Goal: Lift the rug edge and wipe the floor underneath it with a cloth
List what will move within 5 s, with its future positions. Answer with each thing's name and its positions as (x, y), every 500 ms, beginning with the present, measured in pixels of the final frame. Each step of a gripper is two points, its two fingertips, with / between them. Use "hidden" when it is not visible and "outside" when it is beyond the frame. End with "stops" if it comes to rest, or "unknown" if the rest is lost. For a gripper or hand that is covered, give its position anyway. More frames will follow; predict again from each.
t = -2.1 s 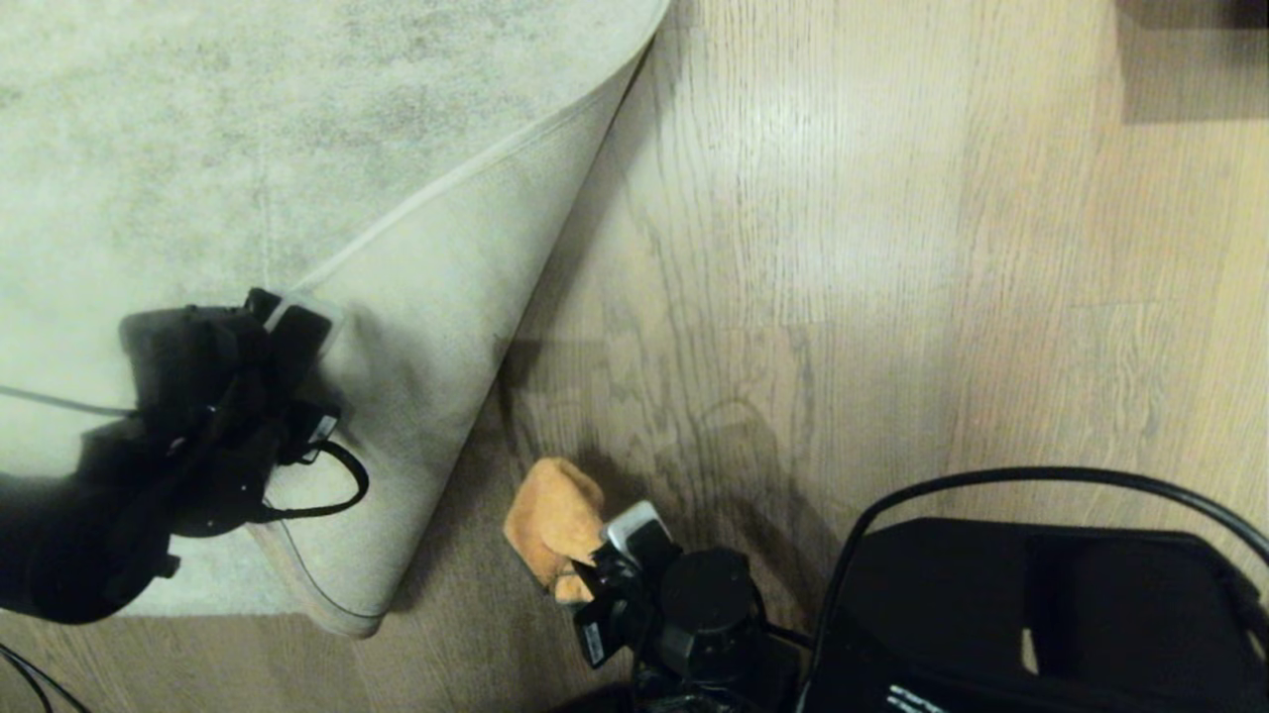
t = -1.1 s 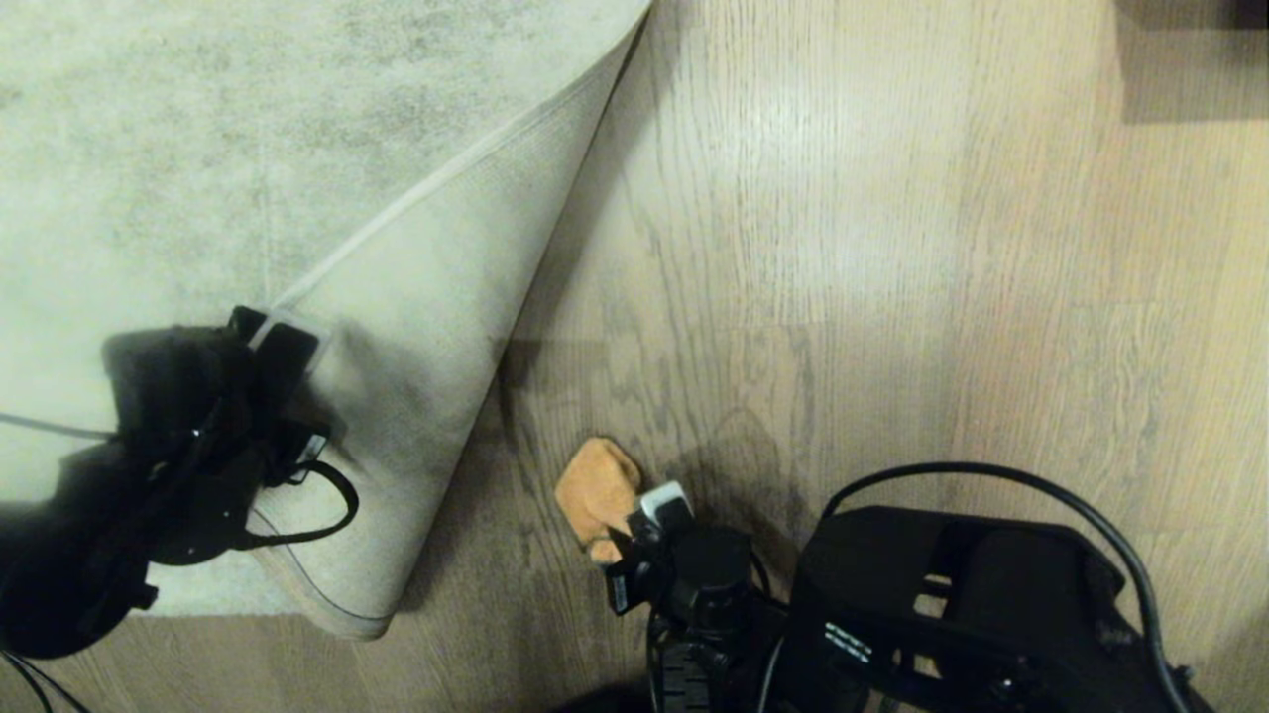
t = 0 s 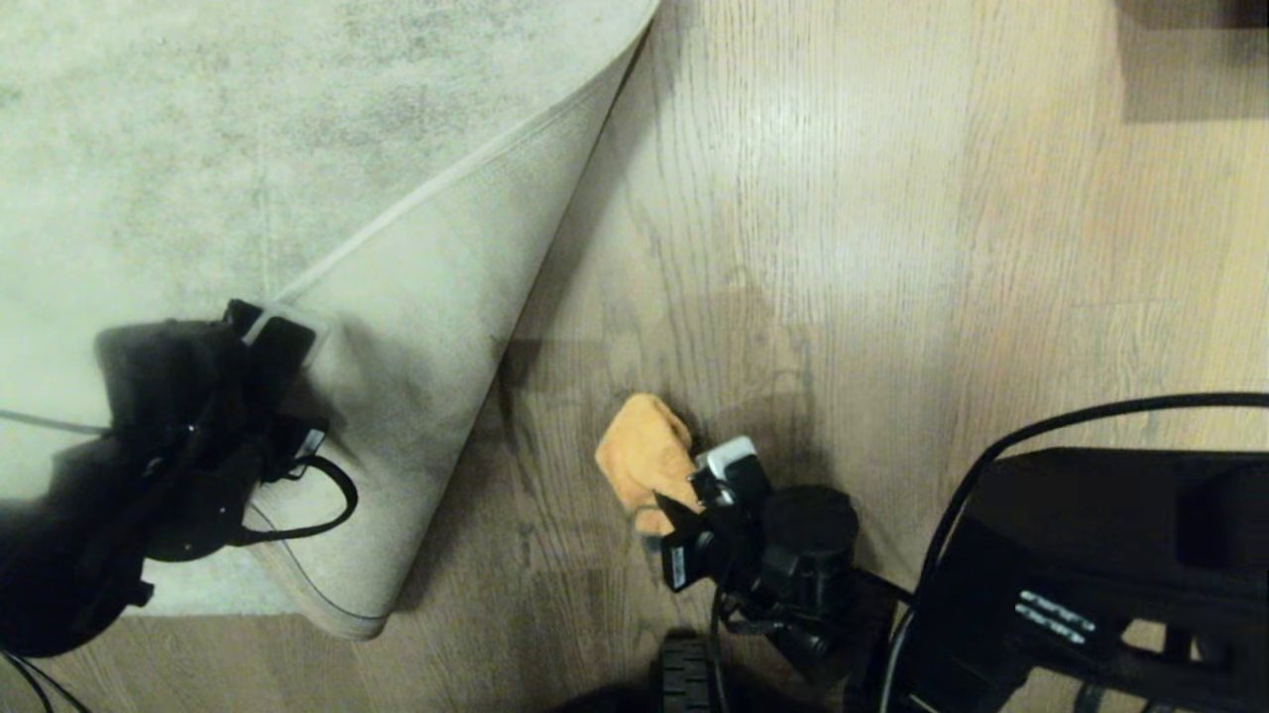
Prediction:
orange cloth: (648, 463) (545, 544) (563, 541) (619, 490) (662, 453) (635, 465) (610, 487) (597, 504) (594, 509) (662, 448) (680, 435)
robot's left gripper: (263, 430)/(272, 433) (264, 428)/(273, 431) (261, 434)/(271, 437) (264, 438)/(274, 441) (267, 437)/(276, 440) (269, 438)/(278, 441) (269, 440)/(279, 443) (274, 452)/(283, 455) (282, 456)/(291, 459) (286, 458)/(295, 461) (294, 454)/(303, 458)
robot's right gripper: (658, 490)/(666, 485) (560, 571)/(569, 565) (571, 572)/(579, 566) (635, 505)/(643, 501) (693, 460)/(701, 458) (652, 482)/(660, 478) (571, 569)/(579, 563) (564, 592)/(572, 585) (603, 532)/(611, 528) (672, 461)/(680, 458) (709, 445)/(717, 442)

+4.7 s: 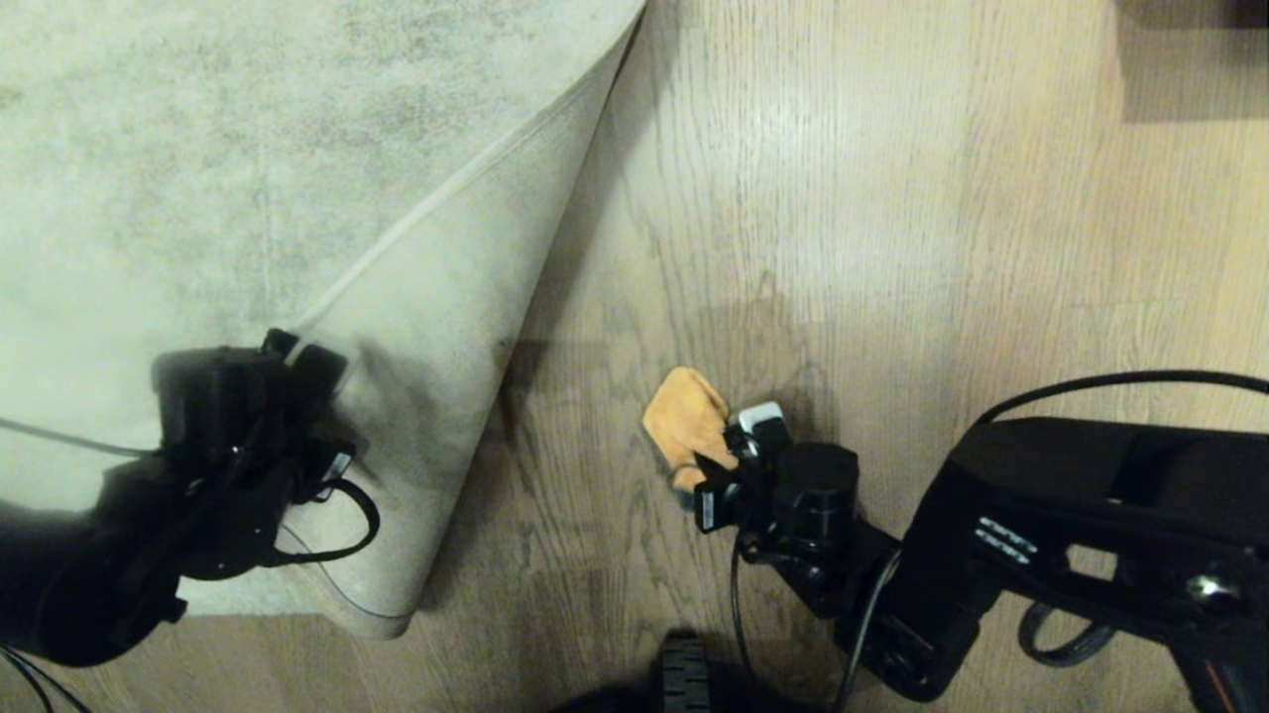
orange cloth: (692, 428) (670, 441) (649, 459) (629, 477) (619, 486) (681, 430) (752, 380) (880, 361) (1018, 373) (1157, 398) (1241, 446)
robot's left gripper: (291, 456)/(300, 459) (296, 450)/(305, 453) (301, 449)/(310, 452) (304, 454)/(312, 457) (304, 460)/(312, 463) (305, 462)/(314, 465) (308, 463)/(317, 466) (325, 462)/(333, 465) stops
robot's right gripper: (698, 450)/(706, 447) (683, 460)/(692, 456) (615, 542)/(623, 536) (589, 553)/(597, 549) (630, 500)/(637, 497) (686, 437)/(694, 434) (751, 397)/(760, 395) (861, 372)/(871, 370) (1030, 380)/(1042, 381) (1176, 435)/(1192, 436) outside

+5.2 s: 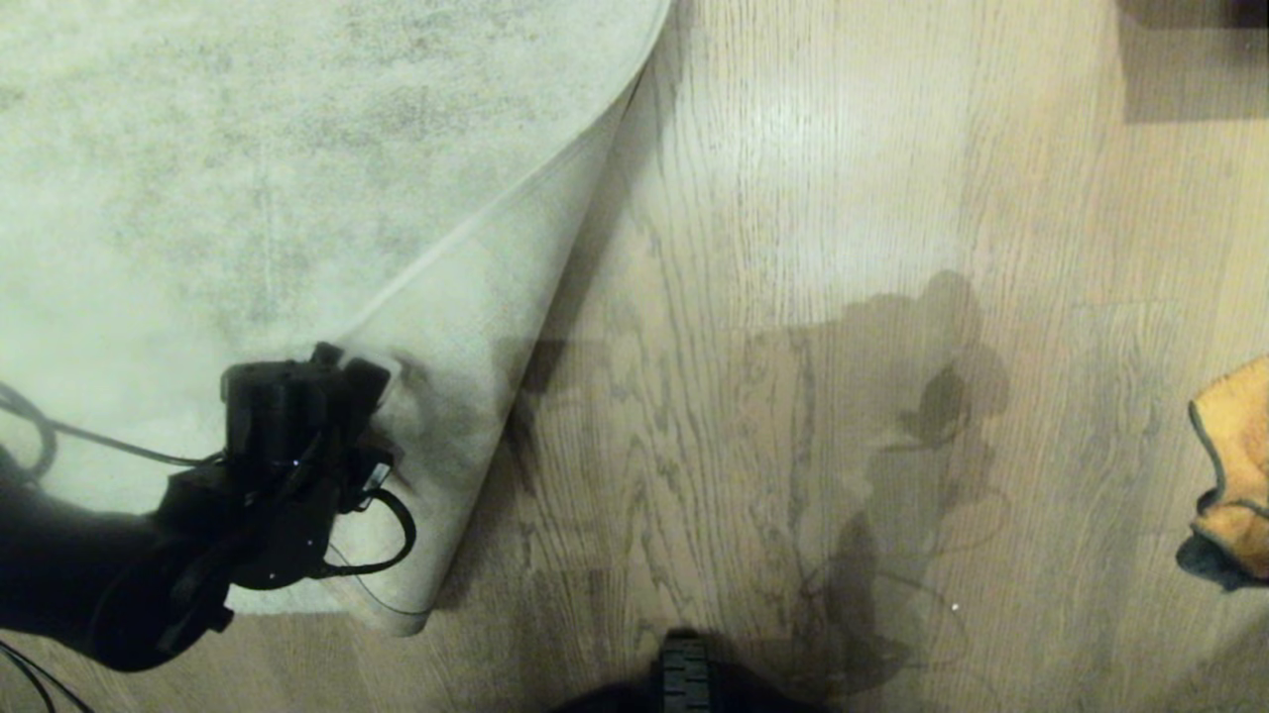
pale green rug: (299, 291) (301, 290) (302, 290) (304, 289) (307, 288) (311, 287) (317, 285) (323, 284) stops
orange cloth: (1265, 471) (1258, 545) (1250, 618) (1247, 668) (1253, 670) stops
robot's left gripper: (328, 465)/(336, 468) (329, 465)/(337, 468) (328, 463)/(336, 466) (320, 453)/(329, 456) (322, 449)/(331, 452) (323, 445)/(332, 448) (327, 433)/(336, 436) (349, 411)/(358, 414) (376, 389)/(386, 392) (379, 387)/(389, 390) (371, 381)/(401, 391)

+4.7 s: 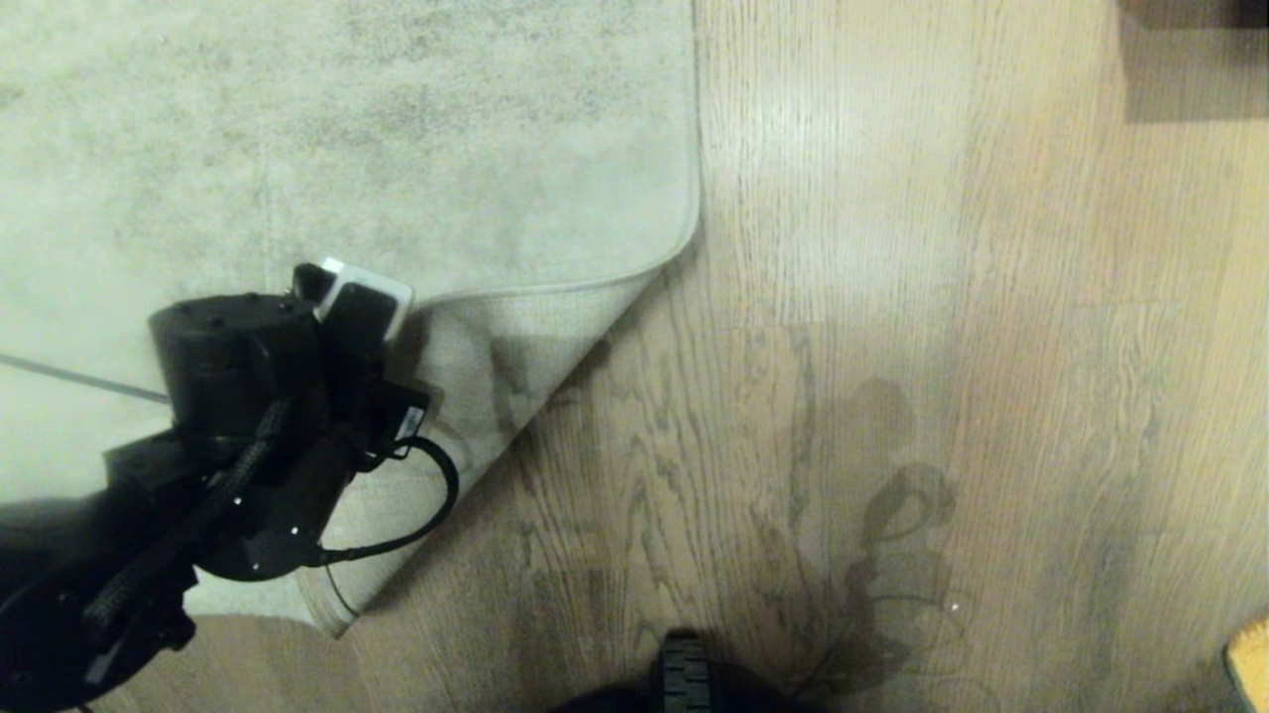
pale green rug: (329, 283) (330, 284) (336, 288) (349, 301) stops
robot's left gripper: (378, 387)/(388, 390) (362, 364)/(426, 380) (374, 326)/(476, 341) (391, 302)/(510, 315) (420, 360)/(538, 374) (535, 421)/(565, 427) (636, 473)/(638, 474) (667, 571)/(669, 572) (640, 685)/(643, 687) outside outside

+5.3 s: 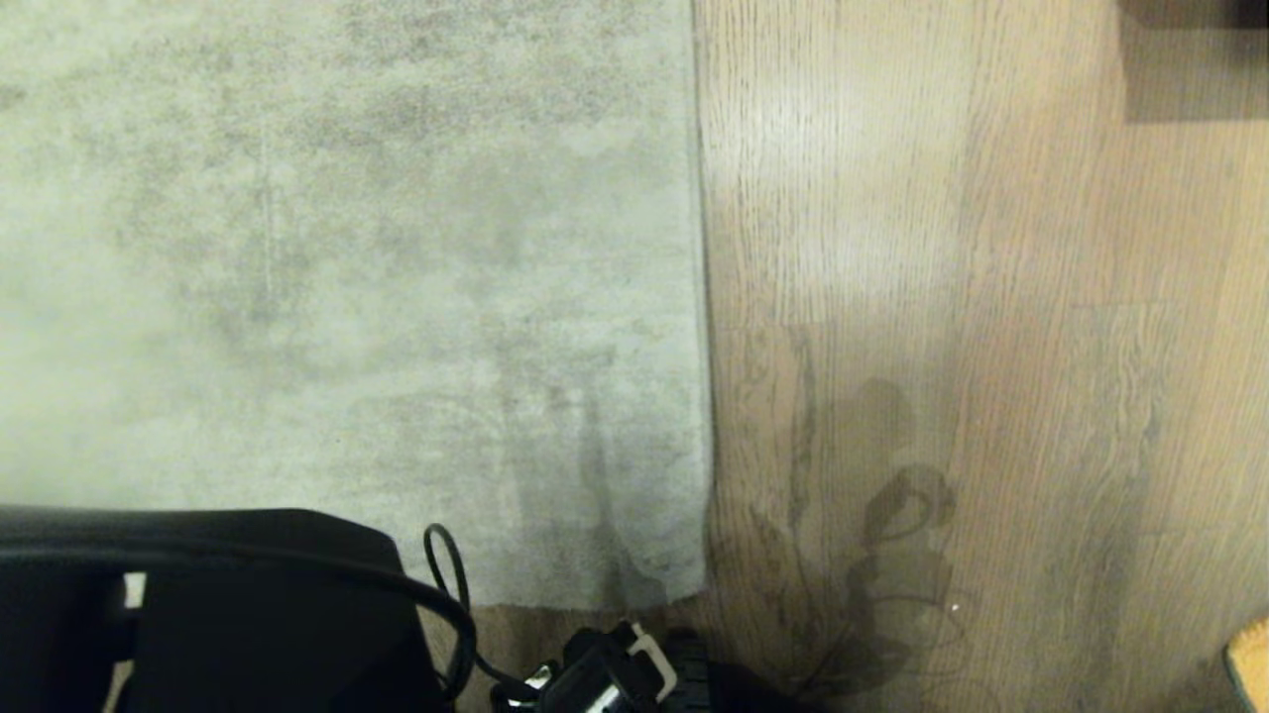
robot's left gripper: outside (583, 680)/(584, 683) (594, 687)/(594, 690) outside outside (582, 626)/(582, 629) (607, 579)/(607, 581) (637, 585)/(636, 587) (643, 599)/(642, 601) (643, 576)/(642, 579) (573, 568)/(573, 571)

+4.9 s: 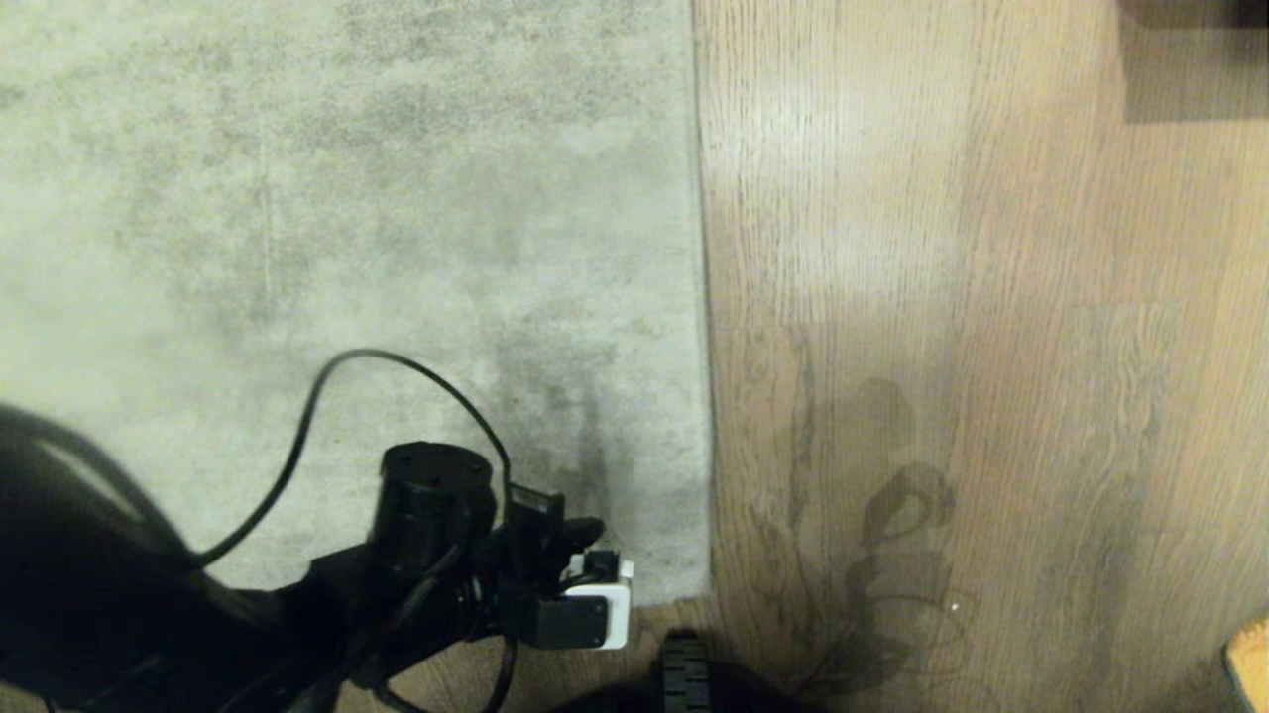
robot's left gripper: (602, 563)/(601, 566) (492, 559)/(493, 562) (365, 563)/(366, 566) (211, 651)/(215, 654) outside outside stops

